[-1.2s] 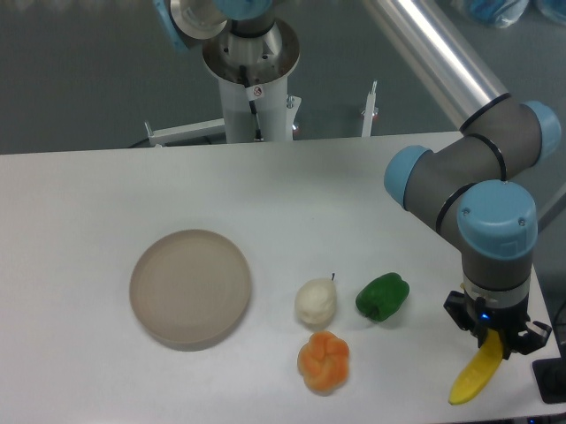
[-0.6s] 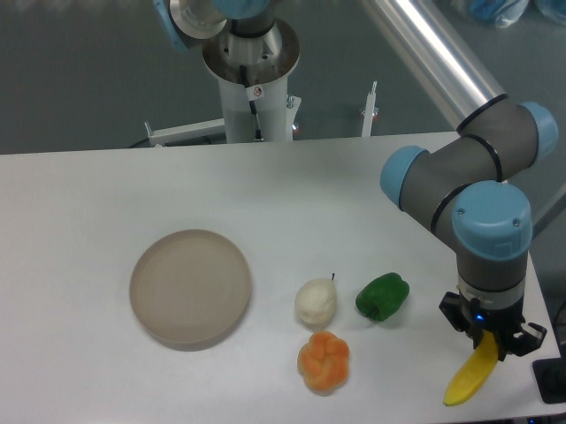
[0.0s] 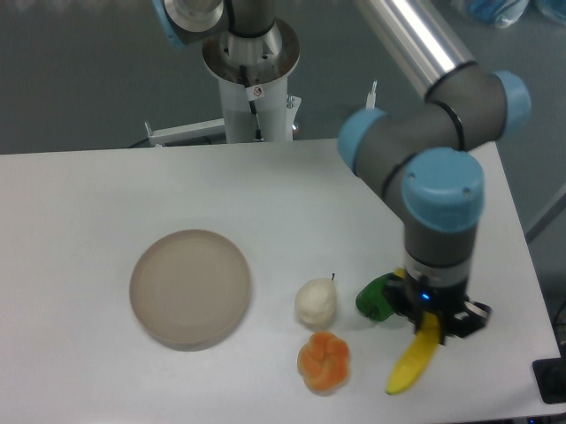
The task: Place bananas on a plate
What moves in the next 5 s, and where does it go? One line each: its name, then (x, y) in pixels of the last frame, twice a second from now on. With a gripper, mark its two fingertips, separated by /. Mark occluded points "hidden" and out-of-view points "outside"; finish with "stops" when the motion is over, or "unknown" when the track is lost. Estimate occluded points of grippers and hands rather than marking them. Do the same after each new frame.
yellow banana: (424, 333) (310, 291) (243, 283) (194, 278) (197, 283) (198, 283) (198, 283) (199, 285) stops
gripper: (438, 341)/(423, 335) (325, 293)/(310, 288) (211, 278)/(198, 274) (208, 282)/(197, 279) (212, 283)/(202, 279) (212, 286)/(203, 283) (213, 286)/(204, 282) (213, 288)/(204, 285) stops

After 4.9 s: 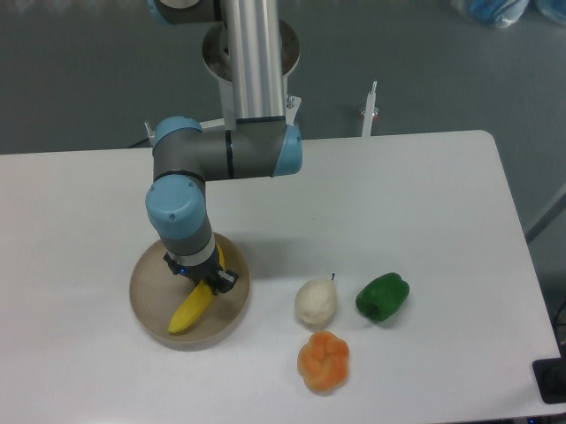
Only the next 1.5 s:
gripper: (216, 289)/(204, 284) (227, 292)/(193, 277) (270, 297)/(223, 284) (399, 292)/(344, 279)

